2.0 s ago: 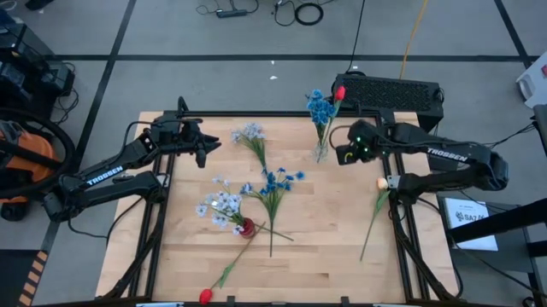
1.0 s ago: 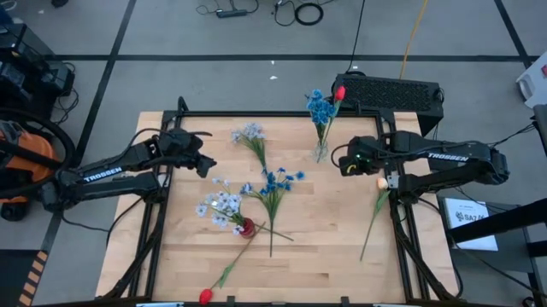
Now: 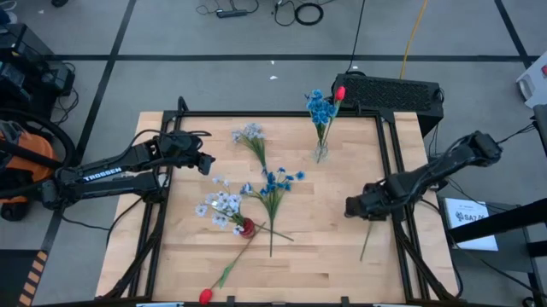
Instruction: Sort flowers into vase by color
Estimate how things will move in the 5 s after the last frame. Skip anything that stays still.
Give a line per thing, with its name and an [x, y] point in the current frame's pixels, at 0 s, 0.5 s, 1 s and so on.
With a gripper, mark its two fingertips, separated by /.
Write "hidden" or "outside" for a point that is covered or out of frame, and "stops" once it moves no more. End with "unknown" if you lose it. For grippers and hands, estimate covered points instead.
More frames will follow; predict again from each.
peach tulip: [375, 215] [375, 216] [376, 217] [362, 207] [328, 182] [289, 184] [268, 198] [262, 202] [255, 201] [248, 200] [240, 204]
robot's left gripper: [211, 157]/[215, 159] [211, 156]/[215, 159] [211, 156]/[215, 158] [211, 156]/[215, 159] [212, 155]/[216, 158] [215, 152]/[218, 156] [214, 162]/[217, 164] [210, 178]/[213, 181] stops
robot's right gripper: [365, 220]/[369, 221] [368, 229]/[372, 230] [374, 229]/[378, 229] [368, 227]/[368, 227] [312, 196]/[312, 196] [276, 192]/[276, 192] [252, 211]/[252, 211] [252, 209]/[252, 209] [246, 210]/[246, 210] [240, 212]/[240, 212] [233, 219]/[233, 219]

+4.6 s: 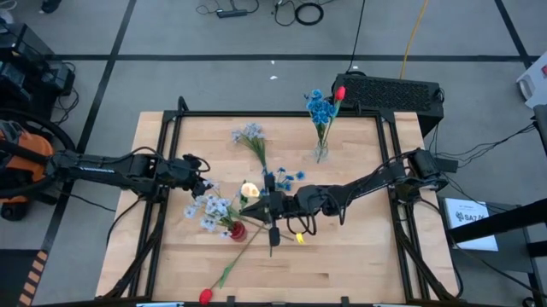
peach tulip: [246, 200] [239, 205] [232, 210] [231, 210] [229, 215] [233, 212] [237, 209] stops
robot's right gripper: [240, 212]/[240, 212] [230, 220]/[230, 219] [230, 219]/[230, 219] [231, 218]/[231, 218] [231, 220]/[231, 220] [232, 224]/[232, 224] [235, 225]/[235, 222] [253, 222]/[253, 213] [293, 210]/[296, 205] [291, 212]/[295, 210] [273, 208]/[282, 204]

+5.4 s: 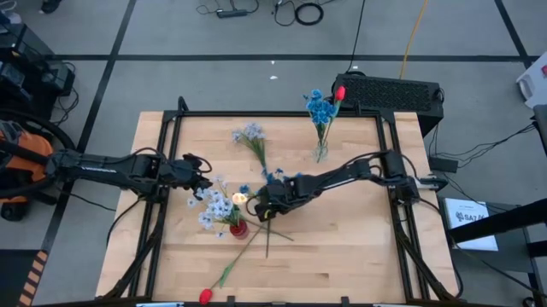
blue cornflower bunch: [271, 202] [281, 194] [286, 190] [286, 190] [285, 192] [285, 191] [309, 155] [339, 122] [337, 118] [335, 113] [329, 115]
robot's left gripper: [209, 180]/[212, 184] [209, 180]/[212, 184] [209, 180]/[212, 184] [209, 180]/[212, 184] [209, 180]/[212, 184] [209, 176]/[212, 180] [210, 166]/[213, 171] [214, 158]/[217, 163] [217, 154]/[220, 158] stops
robot's right gripper: [266, 215]/[275, 211] [277, 213]/[285, 207] [292, 205]/[300, 197] [291, 206]/[298, 197] [296, 211]/[299, 207] [299, 205]/[299, 205] [318, 170]/[318, 169] [328, 144]/[328, 144] [341, 122]/[341, 122] [330, 123]/[330, 123] [320, 130]/[320, 130]

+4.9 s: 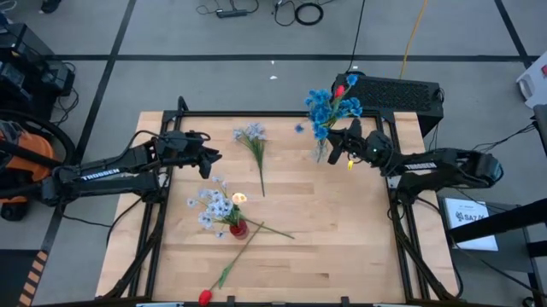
blue cornflower bunch: [329, 114] [326, 116] [324, 120] [321, 125] [318, 130] stops
red tulip: [332, 118] [332, 119] [332, 121] [333, 125] stops
robot's left gripper: [219, 152]/[221, 156] [219, 152]/[221, 156] [219, 152]/[221, 156] [219, 152]/[222, 156] [219, 152]/[222, 156] [219, 152]/[222, 156] [219, 155]/[222, 159] [209, 175]/[211, 179] [207, 185]/[210, 188] [205, 205]/[209, 207] [214, 212]/[218, 214]
robot's right gripper: [321, 129]/[321, 129] [316, 135]/[316, 135] [314, 136]/[314, 136] [311, 144]/[312, 143] [313, 149]/[315, 144] [323, 155]/[326, 151] [336, 159]/[336, 159] [344, 181]/[344, 181] [344, 179]/[344, 179] [348, 183]/[348, 183] [348, 183]/[348, 183]

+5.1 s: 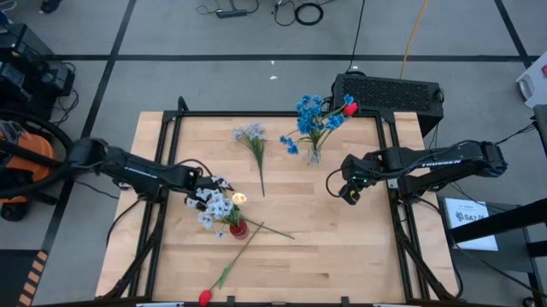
white tulip: [253, 221] [244, 196] [244, 196] [244, 196] [244, 196] [244, 196] [244, 196] [245, 195] [237, 189] [227, 159] [216, 142]
robot's left gripper: [216, 212]/[221, 214] [227, 173]/[232, 173] [227, 160]/[232, 160] [231, 173]/[236, 172] [228, 178]/[234, 176] [229, 176]/[234, 174] [232, 176]/[238, 174] [233, 176]/[239, 175] [231, 167]/[232, 167] [226, 143]/[226, 143] [213, 128]/[213, 128]

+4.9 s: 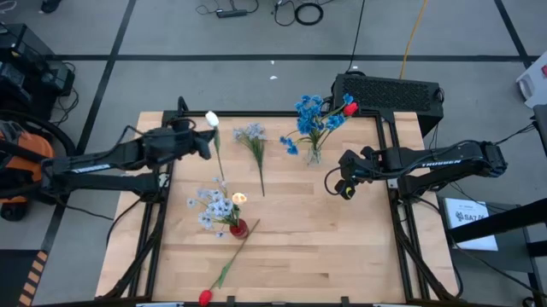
peach tulip: [238, 211] [238, 211] [238, 211] [238, 211] [238, 212] [238, 213] [235, 222] [233, 231] [231, 240] stops
white tulip: [217, 142] [213, 141] [225, 153] [229, 162] [230, 172] [229, 186] [229, 185] [230, 184] [230, 183] [229, 181] [217, 184]
red vase: [239, 229] [239, 229] [239, 229] [239, 229] [239, 229] [239, 229] [237, 237] [234, 246] [232, 254] stops
pale blue flower bunch: [218, 209] [218, 209] [218, 209] [218, 209] [218, 209] [218, 211] [215, 221] [211, 231] [208, 241] stops
robot's left gripper: [216, 131]/[216, 131] [211, 128]/[211, 128] [226, 142]/[226, 142] [229, 153]/[229, 153] [230, 160]/[230, 160] [229, 176]/[229, 176] [239, 183]/[239, 183] [237, 183]/[237, 183] [230, 170]/[230, 170] [230, 169]/[230, 169] [225, 175]/[225, 175]
robot's right gripper: [343, 174]/[343, 174] [340, 171]/[340, 171] [340, 171]/[340, 171] [340, 171]/[340, 171] [339, 171]/[339, 171] [338, 171]/[338, 171] [338, 171]/[338, 171] [335, 170]/[335, 170] [322, 175]/[322, 175] [303, 216]/[303, 216] [267, 238]/[267, 238]

